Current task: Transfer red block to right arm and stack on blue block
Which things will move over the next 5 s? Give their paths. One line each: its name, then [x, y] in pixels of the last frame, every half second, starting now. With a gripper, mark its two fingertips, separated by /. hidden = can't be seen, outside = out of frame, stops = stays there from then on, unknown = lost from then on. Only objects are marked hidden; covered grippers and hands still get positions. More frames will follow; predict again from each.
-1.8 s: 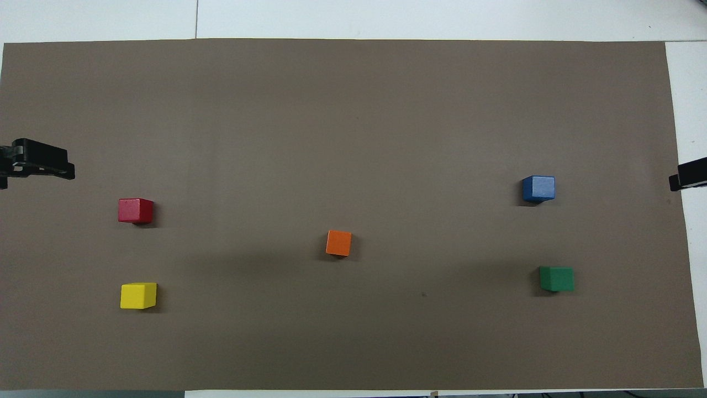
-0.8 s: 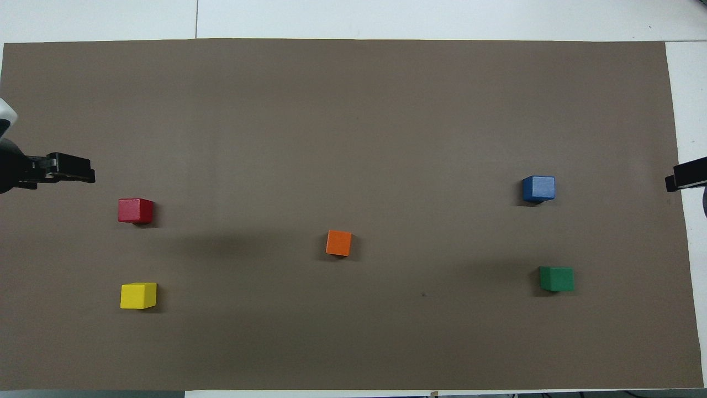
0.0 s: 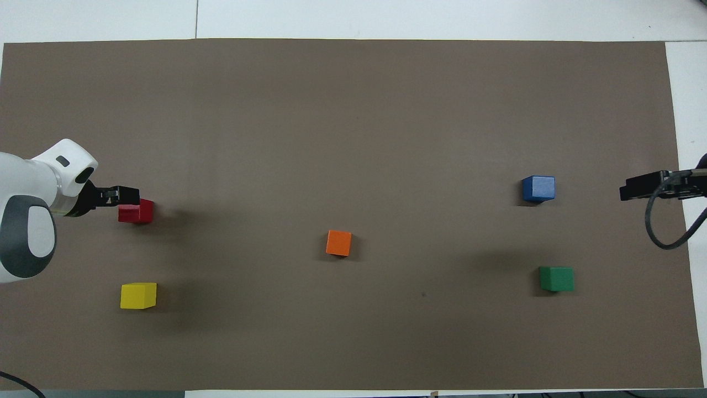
red block: [136, 211] [136, 211] [135, 210] [130, 198] [153, 195] [218, 227] [275, 269] [292, 281] [305, 279] [315, 277] [319, 277]
robot's left gripper: [135, 198]/[93, 202] [143, 205]/[103, 210] [147, 209]/[113, 213] [138, 195]/[116, 200] [158, 171]/[135, 187] [232, 213]/[211, 243] [283, 247]/[270, 284] [290, 257]/[289, 296] [308, 260]/[309, 298] [315, 256]/[316, 292] [318, 256]/[319, 293]
robot's right gripper: [678, 192]/[624, 193] [589, 192]/[550, 192] [530, 190]/[507, 192] [477, 189]/[467, 192] [424, 208]/[427, 208] [381, 231]/[394, 230] [359, 239]/[383, 241] [337, 253]/[373, 259] [320, 267]/[357, 278] [307, 272]/[347, 285] [306, 280]/[332, 289]

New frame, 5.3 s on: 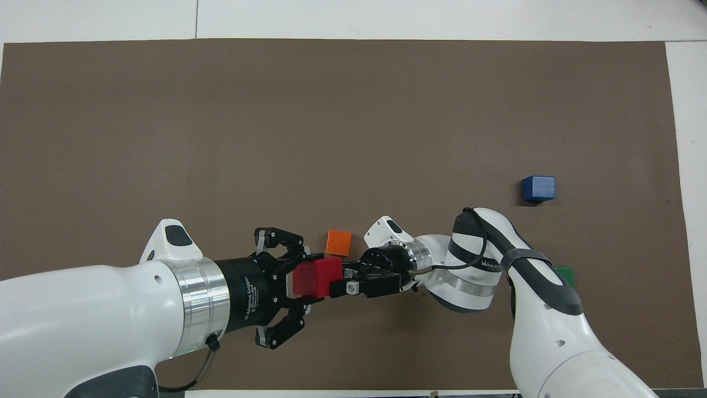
red block: [318, 277] [317, 276] [321, 257] [332, 226] [367, 221] [431, 220] [513, 205] [557, 188] [559, 182] [553, 183] [553, 184]
robot's left gripper: [318, 257]/[319, 293] [314, 251]/[315, 308] [225, 236]/[221, 304] [130, 186]/[113, 245] [72, 153]/[22, 197] [43, 199]/outside [71, 207]/[7, 217] [73, 187]/[8, 196] [80, 183]/[14, 189] [87, 189]/[22, 195] [85, 191]/[19, 197]
robot's right gripper: [306, 280]/[331, 289] [305, 281]/[330, 290] [304, 268]/[328, 277] [324, 233]/[340, 239] [363, 231]/[369, 235] [440, 226]/[430, 231] [530, 211]/[511, 218] [580, 192]/[552, 196] [572, 184]/[545, 188] stops

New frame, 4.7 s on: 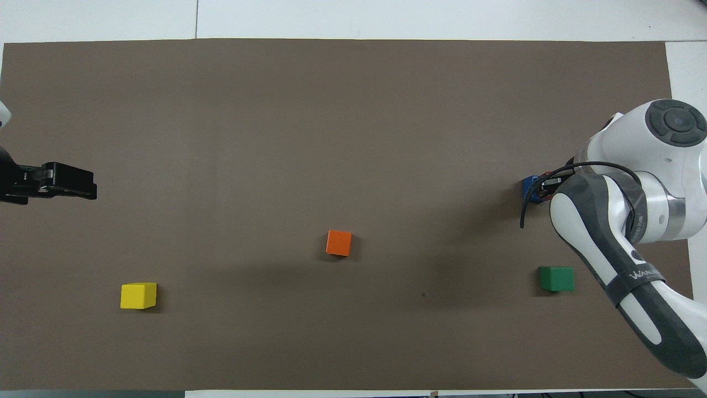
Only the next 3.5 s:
robot's left gripper: [89, 190]/[23, 196] [70, 193]/[1, 199] [39, 211]/outside [48, 207]/outside [84, 182]/[20, 189] [80, 183]/[17, 190] [81, 185]/[18, 192] [86, 186]/[23, 193]
robot's right gripper: [568, 188]/[542, 191] [568, 187]/[542, 189] [566, 188]/[541, 189] [584, 181]/[540, 184] [635, 150]/[580, 154] [680, 180]/[617, 184] outside/[648, 196] outside/[656, 183]

